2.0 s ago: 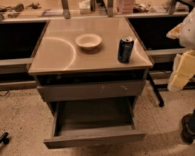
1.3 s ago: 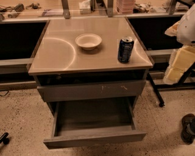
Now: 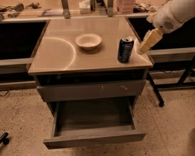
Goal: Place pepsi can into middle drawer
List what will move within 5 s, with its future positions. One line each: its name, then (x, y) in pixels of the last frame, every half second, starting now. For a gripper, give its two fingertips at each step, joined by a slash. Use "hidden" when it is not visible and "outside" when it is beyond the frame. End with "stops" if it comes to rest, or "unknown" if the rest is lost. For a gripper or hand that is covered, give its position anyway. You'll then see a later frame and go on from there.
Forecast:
blue pepsi can: (126, 50) (126, 50) (126, 50) (126, 50) (126, 50) (123, 50) (122, 51) (125, 52) (128, 54) (126, 55) (123, 73)
robot gripper with yellow fingers: (139, 52)/(147, 19) (130, 52)/(138, 23) (123, 54)/(131, 27) (120, 56)/(126, 32) (119, 55)/(122, 38) (118, 53)/(121, 39) (117, 54)/(120, 40) (119, 55)/(122, 40) (122, 58)/(124, 41) (120, 59)/(122, 41) (118, 78)/(119, 61)

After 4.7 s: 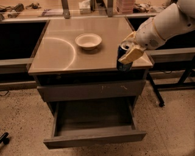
blue pepsi can: (126, 56) (122, 81) (120, 96) (120, 106) (117, 111) (113, 113) (111, 114) (110, 115) (110, 116) (109, 116) (108, 116)
robot gripper with yellow fingers: (120, 61)/(122, 43) (117, 86)/(117, 70) (116, 101)/(116, 86) (115, 112)/(115, 97) (113, 117)/(112, 102) (109, 119)/(109, 105) (107, 119)/(108, 106) (107, 120)/(108, 108) (106, 120)/(107, 108) (106, 120)/(107, 108) (105, 120)/(106, 109)

